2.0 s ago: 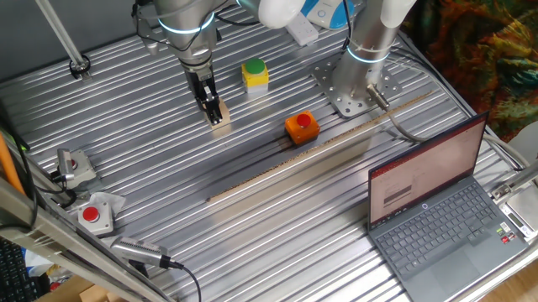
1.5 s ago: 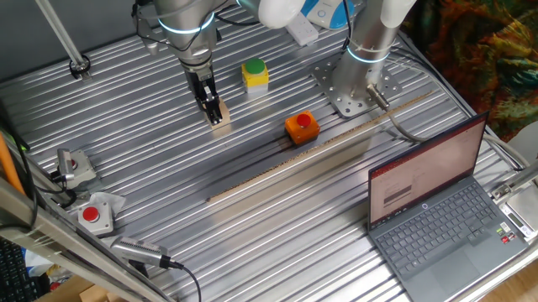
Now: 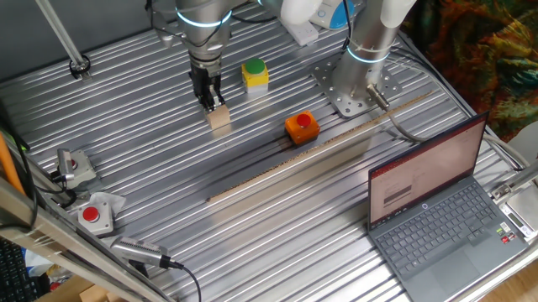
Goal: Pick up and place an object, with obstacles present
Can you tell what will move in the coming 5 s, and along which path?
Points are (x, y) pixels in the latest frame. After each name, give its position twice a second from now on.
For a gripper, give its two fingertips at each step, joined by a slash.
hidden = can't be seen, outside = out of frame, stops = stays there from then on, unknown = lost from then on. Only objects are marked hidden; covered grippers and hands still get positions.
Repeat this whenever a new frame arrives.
gripper: (208, 114)/(206, 111) (208, 111)/(208, 111) (212, 106)/(212, 106) (214, 104)/(214, 104) (215, 104)/(215, 104) (218, 99)/(218, 99) (219, 108)/(219, 108) (222, 106)/(222, 106) (224, 107)/(221, 104) stops

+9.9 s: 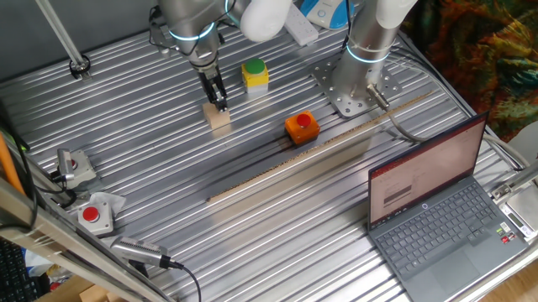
wooden block: (216, 115) (216, 115) (216, 115) (215, 114) (214, 113) (215, 113) (215, 113) (215, 113) (212, 110) (208, 106) (204, 104)
gripper: (222, 112)/(217, 103) (223, 114)/(215, 101) (222, 115)/(214, 101) (222, 116)/(213, 102) (221, 116)/(214, 103) (220, 118)/(214, 103) (221, 116)/(215, 102) (221, 117)/(215, 103) (218, 115)/(212, 100) (214, 110)/(209, 95) (209, 107)/(203, 92)

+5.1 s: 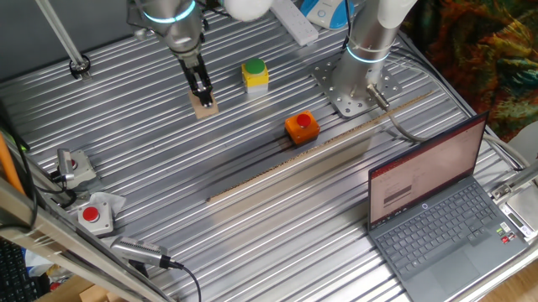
wooden block: (203, 103) (197, 104) (192, 110) stops
gripper: (208, 106)/(202, 90) (201, 108)/(196, 91) (198, 113)/(192, 95) stops

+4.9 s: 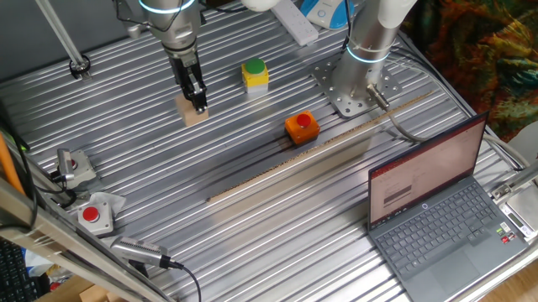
wooden block: (192, 109) (194, 108) (198, 106) (204, 106) (213, 110) (222, 114) (230, 119) (228, 125) (226, 135) (227, 141) (227, 146)
gripper: (200, 112)/(191, 96) (201, 110)/(192, 95) (205, 107)/(196, 90) (213, 108)/(204, 90) (223, 113)/(214, 94) (235, 118)/(226, 99) (238, 122)/(229, 102) (235, 131)/(227, 109) (235, 141)/(227, 119) (236, 149)/(229, 126) (236, 150)/(229, 127)

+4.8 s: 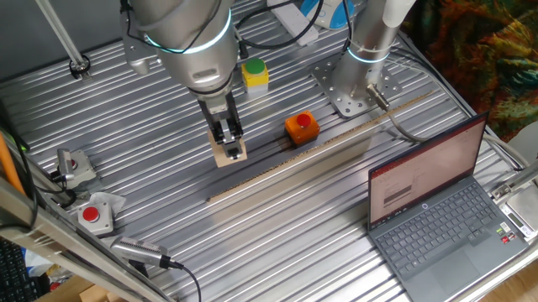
wooden block: (227, 145) (227, 146) (226, 147) (226, 148) (226, 148) (226, 148) (226, 148) (228, 149) (240, 156) (251, 163) (263, 171)
gripper: (236, 151)/(229, 127) (237, 151)/(228, 127) (238, 149)/(227, 127) (239, 149)/(225, 129) (239, 149)/(225, 129) (240, 149)/(225, 129) (239, 149)/(224, 129) (240, 148)/(225, 128) (259, 145)/(243, 123) (269, 160)/(254, 137) (280, 176)/(265, 151)

